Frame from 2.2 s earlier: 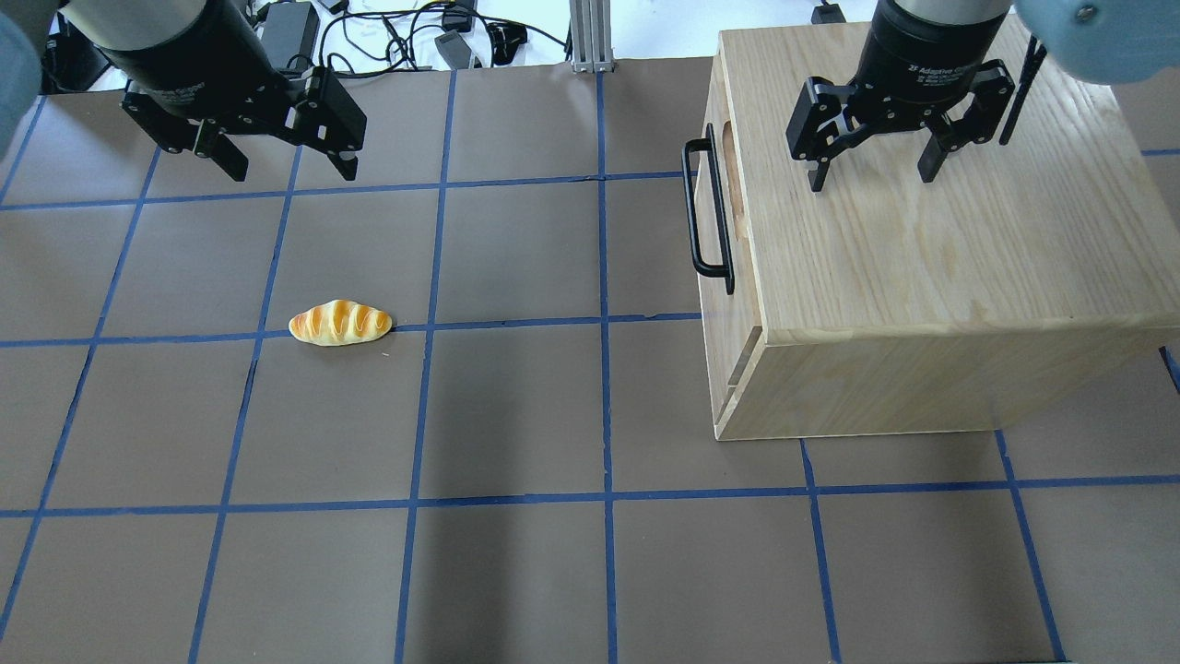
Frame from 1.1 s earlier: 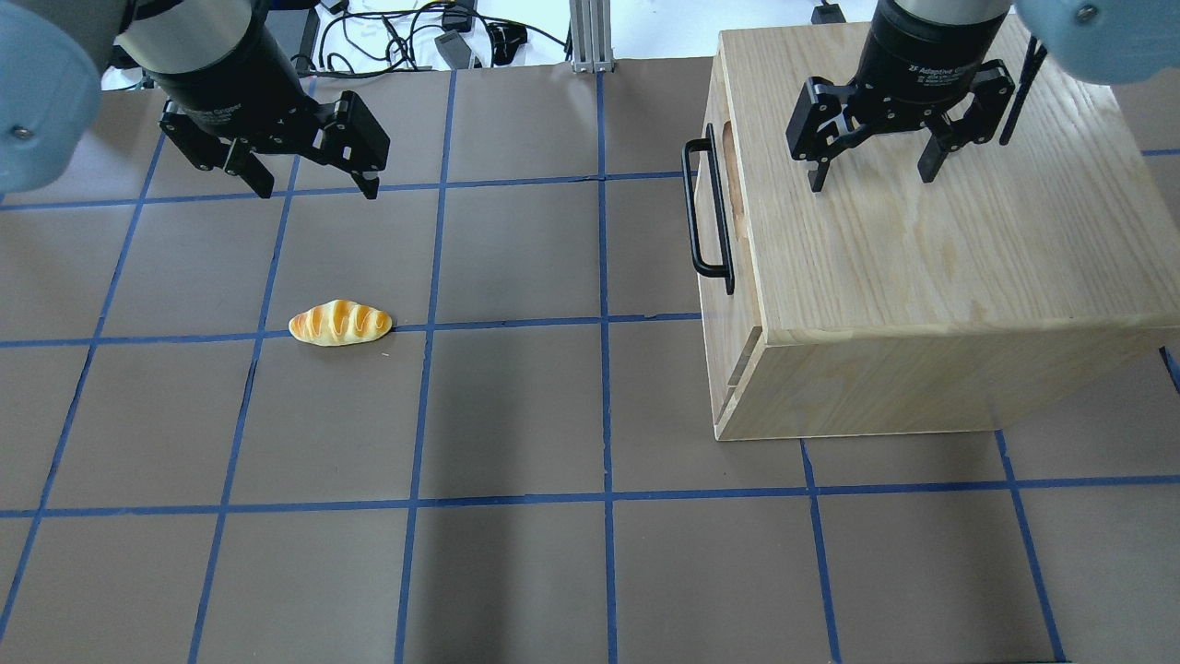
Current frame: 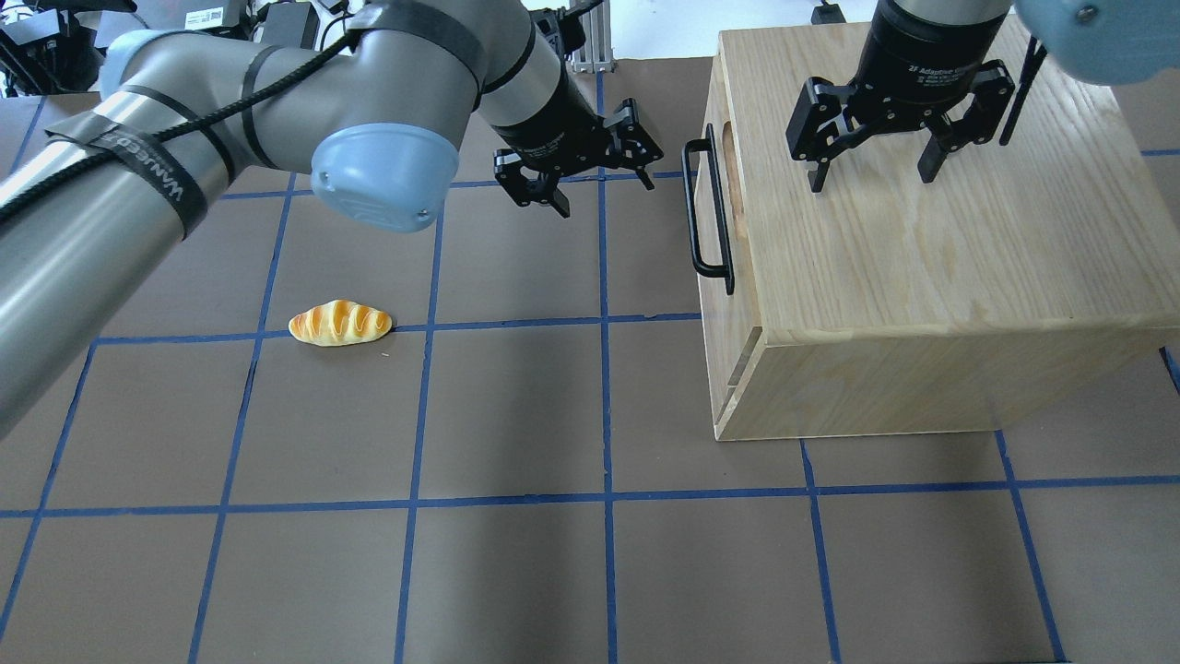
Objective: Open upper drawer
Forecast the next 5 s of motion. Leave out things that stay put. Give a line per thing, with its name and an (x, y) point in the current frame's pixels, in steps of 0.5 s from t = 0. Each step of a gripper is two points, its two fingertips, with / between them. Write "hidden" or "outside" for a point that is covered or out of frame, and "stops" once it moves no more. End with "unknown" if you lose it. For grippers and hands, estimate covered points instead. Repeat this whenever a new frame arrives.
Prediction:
wooden upper drawer with black handle: (837, 221) (837, 221) (837, 221) (837, 221) (837, 221) (837, 221) (832, 221) (813, 221) stops
robot's left gripper: (567, 209)/(645, 184) (614, 224)/(691, 195) (622, 232)/(698, 203) (625, 237)/(700, 209) (632, 241)/(709, 215) (628, 241)/(705, 218) (620, 238)/(696, 217) (590, 218)/(666, 200) (568, 206)/(643, 188) (583, 217)/(657, 196) (600, 221)/(675, 198)

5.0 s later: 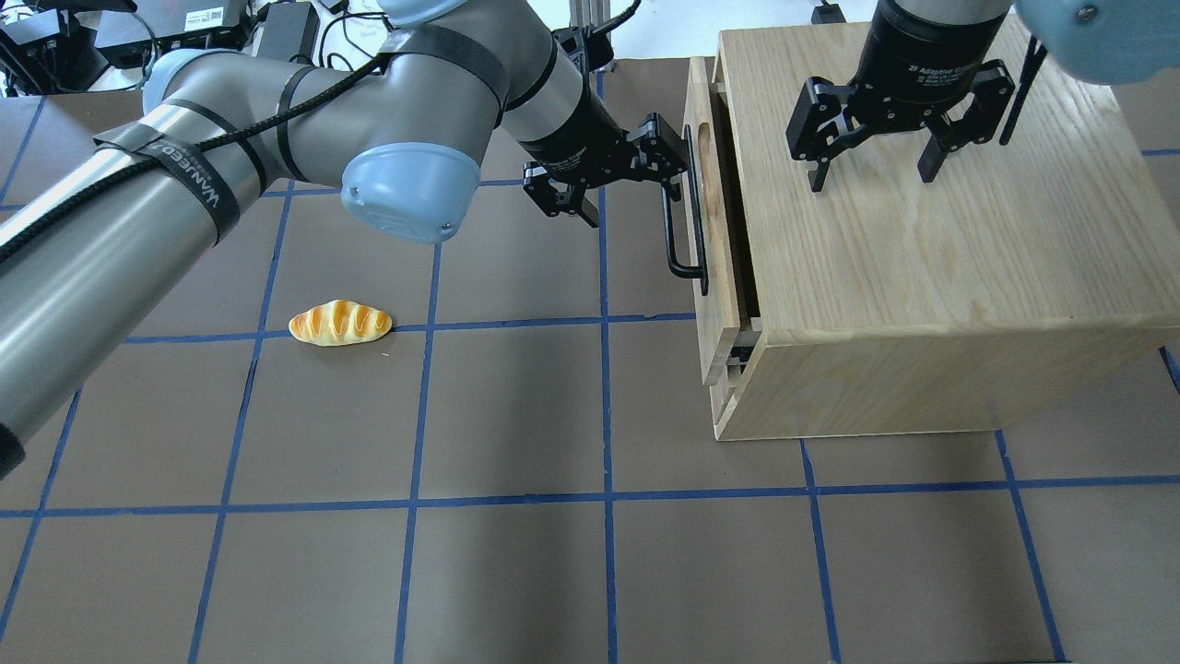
wooden upper drawer with black handle: (813, 221) (807, 222) (801, 223) (795, 223) (777, 223) (741, 225) (703, 226) (667, 227) (651, 227) stops
robot's left gripper: (599, 221)/(674, 197) (601, 228)/(674, 206) (598, 233)/(672, 212) (582, 231)/(656, 216) (563, 230)/(638, 219) (529, 227)/(603, 220) (484, 223)/(557, 216) (452, 222)/(524, 217) (410, 213)/(485, 206) (285, 195)/(375, 197) (236, 181)/(335, 190)

